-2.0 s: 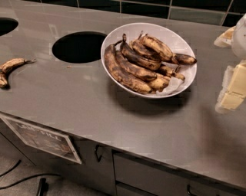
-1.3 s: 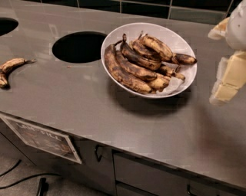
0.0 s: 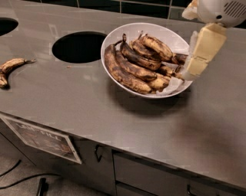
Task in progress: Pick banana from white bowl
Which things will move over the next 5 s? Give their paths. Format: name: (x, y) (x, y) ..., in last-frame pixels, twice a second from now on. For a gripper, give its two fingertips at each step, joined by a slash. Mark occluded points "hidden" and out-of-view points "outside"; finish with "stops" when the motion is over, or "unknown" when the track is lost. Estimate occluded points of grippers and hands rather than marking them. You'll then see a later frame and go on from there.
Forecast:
robot gripper: (186, 78)/(184, 16) (173, 69)/(178, 13) (168, 67)/(176, 12) (159, 63)/(171, 15) (148, 62)/(166, 20) (141, 62)/(161, 22) (136, 62)/(156, 24) (135, 63)/(156, 28) (136, 63)/(156, 31) (136, 65)/(157, 34) (138, 66)/(158, 38)

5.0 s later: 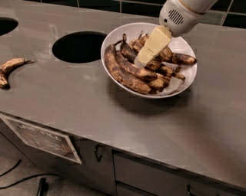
overripe spotted banana: (158, 48) (158, 48) (158, 48) (158, 48) (158, 48) (159, 48) (159, 49) (161, 47) (163, 45) (165, 41) (168, 36)
robot gripper: (138, 66)/(158, 38) (140, 66)/(159, 39) (140, 66)/(159, 39) (140, 66)/(159, 40) (140, 67)/(160, 42) (147, 64)/(160, 45) (153, 61)/(160, 48) (157, 55)/(163, 45) (158, 52)/(164, 42) (160, 48)/(166, 38) (164, 43)/(169, 33)

